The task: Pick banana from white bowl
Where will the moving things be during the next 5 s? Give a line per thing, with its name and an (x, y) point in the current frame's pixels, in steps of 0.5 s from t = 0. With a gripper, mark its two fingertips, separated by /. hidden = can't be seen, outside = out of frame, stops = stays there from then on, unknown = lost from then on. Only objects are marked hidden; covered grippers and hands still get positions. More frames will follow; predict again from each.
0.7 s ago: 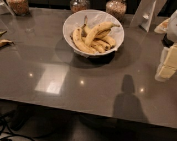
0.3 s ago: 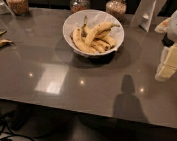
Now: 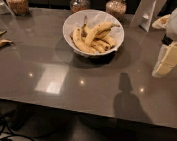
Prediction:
yellow banana: (98, 30) (98, 30) (98, 30) (98, 30) (98, 30) (98, 30) (98, 30) (98, 30) (98, 30) (100, 30) (106, 31)
robot gripper: (156, 75)/(153, 26) (137, 59)/(133, 9) (121, 48)/(115, 2) (108, 40)/(100, 0) (102, 39)/(91, 3) (100, 39)/(89, 7) (98, 40)/(90, 12) (97, 40)/(92, 17) (97, 40)/(92, 22) (100, 37)/(97, 25) (107, 37)/(104, 26)

